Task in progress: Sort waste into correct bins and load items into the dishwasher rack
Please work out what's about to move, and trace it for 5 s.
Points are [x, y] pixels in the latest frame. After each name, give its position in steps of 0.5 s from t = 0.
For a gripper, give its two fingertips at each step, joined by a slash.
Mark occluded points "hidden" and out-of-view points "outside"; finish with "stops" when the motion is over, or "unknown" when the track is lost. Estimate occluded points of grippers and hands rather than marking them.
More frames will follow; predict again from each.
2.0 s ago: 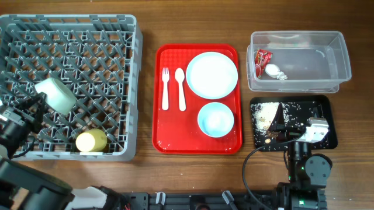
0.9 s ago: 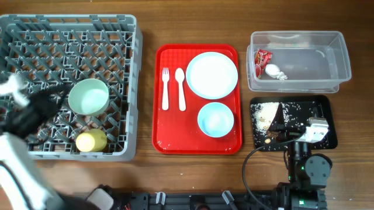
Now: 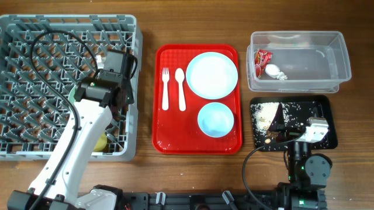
pale green bowl: [89, 97] [89, 97] [43, 94] [52, 95] [55, 102] [58, 108] stops
light blue bowl: [216, 120] [216, 120] [216, 120] [216, 120] [216, 120] [216, 120] [216, 120] [216, 120] [212, 113] [182, 82] [99, 65]
robot's left gripper: [108, 94]/[116, 93] [110, 99]/[110, 99] [45, 83]/[45, 83] [45, 89]/[45, 89] [44, 106]/[42, 104] [45, 115]/[26, 102] [144, 80]/[172, 86] [223, 118]/[238, 128] [227, 133]/[230, 136] [195, 81]/[195, 81] [76, 53]/[76, 53]

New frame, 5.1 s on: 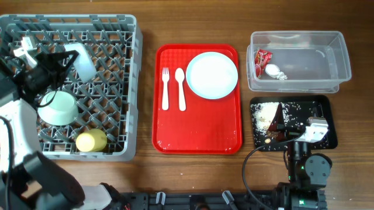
light blue bowl: [82, 61] [84, 72] [77, 87] [78, 93] stops
white plastic fork: [165, 89] [165, 89] [165, 89] [166, 89] [166, 88] [167, 88] hidden hidden hidden [122, 86] [122, 86]
white plastic spoon: [181, 89] [181, 89] [181, 89] [180, 89] [180, 89] [179, 89] [179, 89] [179, 89] [180, 89] [180, 89] [166, 84]
robot's left gripper: [78, 53]/[78, 53] [76, 63]/[76, 63] [60, 85]/[50, 66] [99, 74]/[112, 67] [164, 96]/[178, 93] [165, 91]/[169, 90] [136, 74]/[137, 74] [120, 79]/[129, 81] [162, 84]/[183, 83] [178, 90]/[185, 89] [140, 84]/[141, 84]

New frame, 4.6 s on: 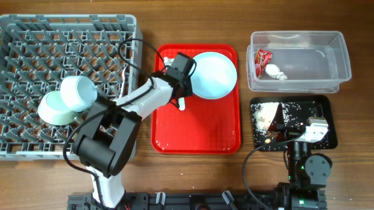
white plastic spoon: [180, 89] [163, 83] [145, 77] [128, 71] stops
light blue plate: [211, 75] [211, 75] [211, 76] [211, 76] [195, 96] [138, 65] [114, 74] [106, 65] [109, 76] stops
robot's left gripper: [179, 89]/[182, 88] [126, 81]/[127, 81] [159, 67]/[177, 71] [215, 98]/[222, 109] [213, 107]/[213, 107] [142, 59]/[142, 59] [110, 64]/[110, 64] [105, 65]/[105, 65] [95, 82]/[112, 71] [83, 146]/[118, 139] [106, 101]/[138, 114]

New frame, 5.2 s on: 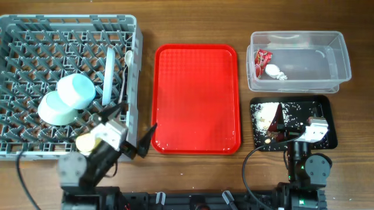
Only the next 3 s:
robot's left gripper: [125, 101]/[154, 122] [125, 110]/[154, 124] stops

